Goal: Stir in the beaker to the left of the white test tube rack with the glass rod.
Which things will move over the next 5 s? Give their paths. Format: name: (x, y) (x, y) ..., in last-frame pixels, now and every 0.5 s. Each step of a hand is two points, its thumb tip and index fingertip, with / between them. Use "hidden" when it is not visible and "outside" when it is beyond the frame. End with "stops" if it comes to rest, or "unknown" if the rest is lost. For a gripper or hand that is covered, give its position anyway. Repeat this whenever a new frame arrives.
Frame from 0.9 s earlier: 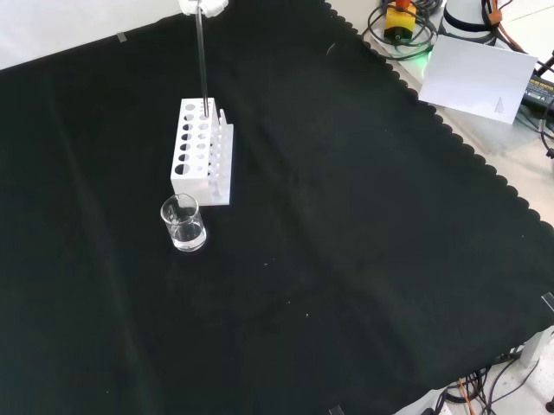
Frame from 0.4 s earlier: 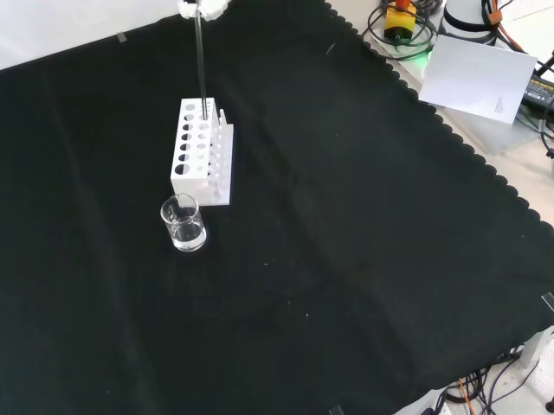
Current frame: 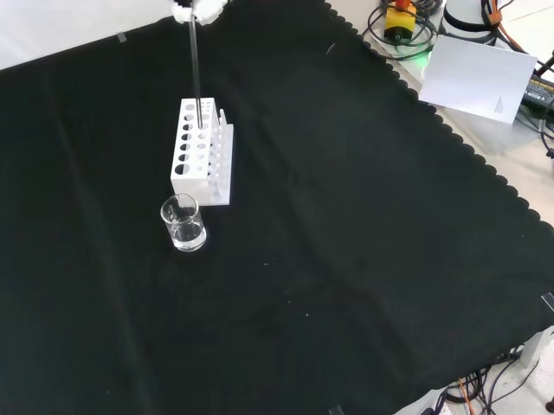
glass rod: (196, 67) (189, 89) (176, 123) (166, 147) (163, 151) (163, 151) (158, 156) (153, 161) (156, 166) (171, 170) (182, 175)
white and black robot hand: (201, 14)/(184, 15) (193, 34)/(177, 36) (177, 69)/(160, 74) (164, 95)/(148, 102) (160, 102)/(144, 108) (158, 101)/(142, 107) (152, 106)/(136, 112) (146, 111)/(131, 117) (150, 118)/(134, 125) (167, 129)/(153, 136) (179, 139)/(165, 146)

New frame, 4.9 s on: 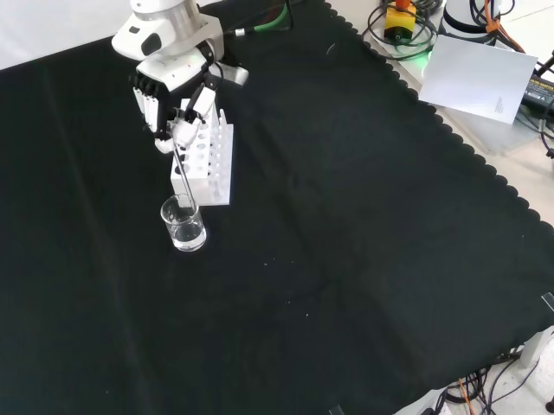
glass rod: (183, 174) (175, 181) (171, 183) (178, 176) (175, 189) (170, 196) (176, 188) (182, 179) stops
white and black robot hand: (181, 137)/(167, 144) (171, 143)/(157, 151) (165, 145)/(152, 152) (174, 140)/(161, 148) (171, 154)/(157, 161) (164, 159)/(150, 167) (172, 152)/(158, 160) (181, 144)/(167, 152) stops

